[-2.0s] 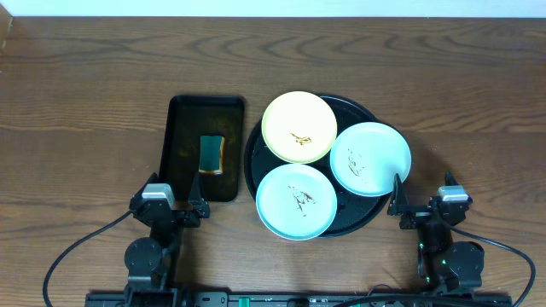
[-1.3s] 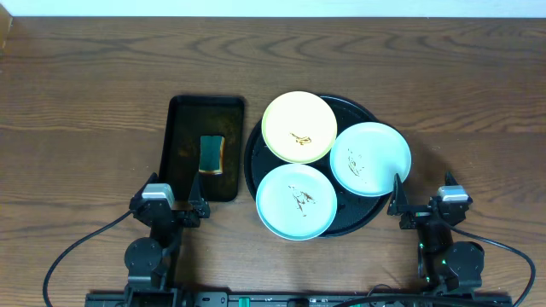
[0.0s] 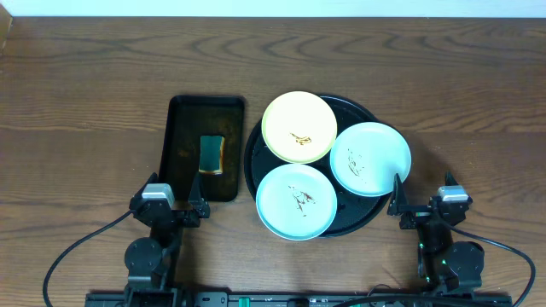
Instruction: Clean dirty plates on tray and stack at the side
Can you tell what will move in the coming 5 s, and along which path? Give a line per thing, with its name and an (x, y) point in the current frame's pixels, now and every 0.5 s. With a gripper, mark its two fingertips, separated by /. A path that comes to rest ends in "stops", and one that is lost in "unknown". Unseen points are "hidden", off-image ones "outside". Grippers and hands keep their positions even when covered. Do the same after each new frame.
robot's left gripper: (157, 175)/(198, 174) (157, 175)/(198, 174) (158, 175)/(197, 174) (158, 177)/(197, 173) (159, 180)/(199, 173) (161, 151)/(201, 145) (181, 141)/(213, 136) (199, 158)/(217, 156) stops
robot's right gripper: (397, 175)/(444, 174) (397, 175)/(444, 174) (396, 175)/(442, 173) (400, 180)/(446, 181) (392, 171)/(436, 175) (383, 160)/(426, 161) stops

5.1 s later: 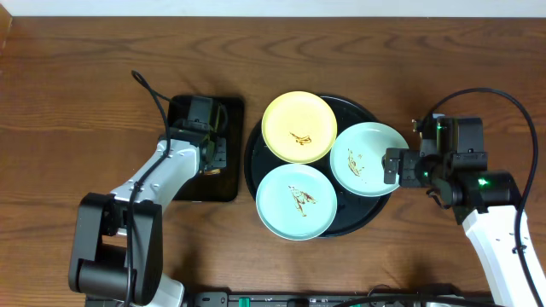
green and orange sponge: (211, 155) (211, 154) (211, 155) (211, 156) (211, 156) (210, 158) (210, 158) (210, 158) (212, 154) (223, 138) (232, 125)
robot's left gripper: (199, 155)/(215, 155) (207, 155)/(208, 155) (204, 154)/(206, 154) (208, 157)/(210, 157) (204, 155)/(206, 155) (206, 158)/(207, 158) (206, 158)/(207, 158) (207, 158)/(208, 158) (207, 158)/(208, 157) (219, 141)/(220, 141) (224, 127)/(225, 127)
robot's right gripper: (384, 160)/(428, 162) (384, 161)/(428, 163) (386, 161)/(430, 163) (387, 161)/(432, 163) (404, 156)/(445, 163) (401, 163)/(416, 167) (399, 165)/(407, 167) (402, 166)/(404, 166) (404, 170)/(404, 170) stops

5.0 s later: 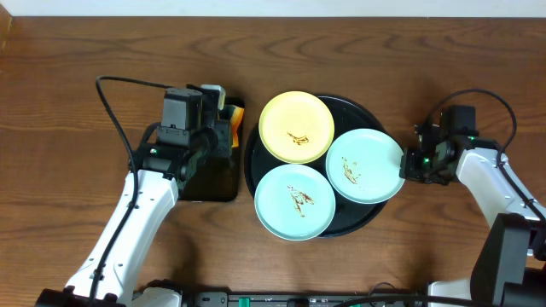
green and orange sponge: (232, 125) (234, 119) (223, 129) (213, 140) (254, 135) (332, 143) (360, 178) (351, 170) (323, 157) (292, 146) (245, 138)
robot's left gripper: (224, 127)/(225, 127) (225, 119)/(226, 119) (211, 136)/(213, 136) (207, 153)/(209, 153) (245, 126)/(247, 126) (328, 143)/(329, 143) (364, 182)/(365, 183) (347, 168)/(348, 169) (341, 150)/(342, 150) (293, 137)/(295, 137) (245, 134)/(247, 134)
robot's right gripper: (404, 170)/(404, 170) (404, 170)/(404, 170) (404, 170)/(404, 170) (404, 172)/(404, 172) (404, 173)/(404, 173) (404, 174)/(404, 174) (404, 175)/(404, 175) (403, 177)/(403, 177) (403, 179)/(403, 179) (397, 177)/(411, 181) (403, 173)/(403, 173)

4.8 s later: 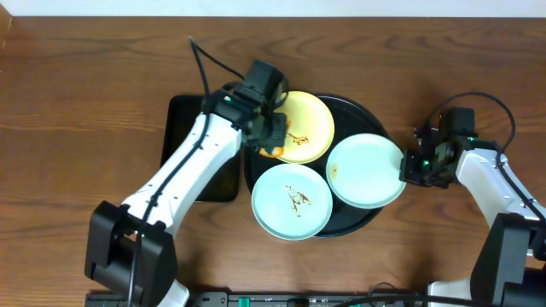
green and orange sponge: (274, 139) (203, 136) (181, 136) (177, 136) (177, 136) (177, 136) (177, 136) (177, 136) (177, 136) (177, 136) (200, 144)
pale green plate: (366, 171) (371, 163) (377, 149) (381, 137) (383, 131) (386, 132) (410, 138) (464, 150) (456, 156) stops
robot's left gripper: (272, 135)/(273, 135) (195, 129)/(197, 128) (170, 131)/(172, 131) (170, 131)/(172, 131) (170, 131)/(172, 131) (170, 131)/(172, 130) (170, 131)/(172, 131) (170, 131)/(172, 131) (170, 131)/(172, 130) (170, 131)/(172, 130) (175, 133)/(177, 132)
robot's right gripper: (403, 174)/(403, 174) (406, 171)/(406, 171) (423, 143)/(423, 143) (413, 132)/(413, 132) (418, 130)/(418, 130) (415, 128)/(415, 128) (449, 137)/(449, 137) (516, 170)/(516, 170) (487, 167)/(494, 175) (400, 158)/(416, 166) (335, 187)/(350, 187)

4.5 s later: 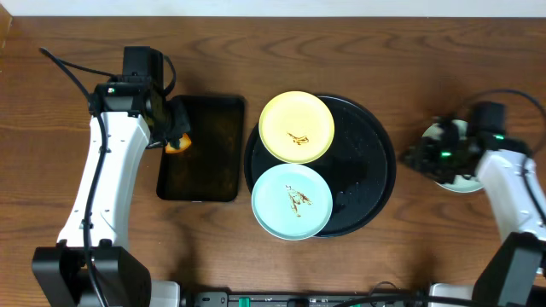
green and orange sponge: (177, 136) (200, 144) (222, 152) (244, 160) (291, 178) (321, 197) (320, 206) (310, 191) (298, 175) (260, 160) (213, 150)
light blue plate: (292, 201) (293, 204) (295, 207) (297, 210) (304, 203) (309, 200) (309, 197) stops
robot's left gripper: (170, 131)/(172, 130) (175, 133)/(177, 132) (200, 134)/(202, 134) (242, 158)/(243, 158) (299, 168)/(301, 168) (321, 200)/(323, 201) (320, 205)/(322, 206) (303, 187)/(305, 188) (294, 173)/(295, 173) (261, 154)/(262, 154) (200, 144)/(202, 144)
robot's right gripper: (400, 158)/(416, 166) (335, 187)/(350, 187) (323, 209)/(334, 209) (334, 204)/(334, 204) (346, 197)/(346, 197) (346, 197)/(346, 197) (347, 198)/(347, 198) (348, 199)/(348, 199) (349, 200)/(349, 200) (345, 200)/(358, 201) (350, 199)/(350, 199)

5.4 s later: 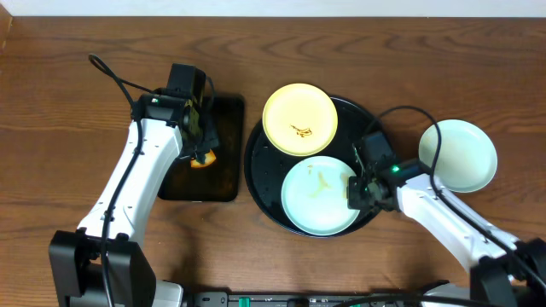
light blue plate: (321, 195) (354, 177) (362, 162) hidden (393, 145) (435, 144) (462, 147) (466, 157) stops
yellow plate: (300, 119) (300, 119) (300, 119) (300, 119) (300, 119) (300, 119) (300, 119) (300, 119) (300, 119) (300, 119) (304, 139)
robot's right gripper: (360, 198)/(360, 198) (392, 168)/(392, 168) (390, 143)/(390, 143) (390, 137)/(390, 137) (435, 141)/(435, 141) (497, 156)/(497, 156) (496, 151)/(506, 157) (442, 132)/(455, 140) (354, 113)/(371, 114) (330, 123)/(338, 123) (341, 151)/(341, 151)

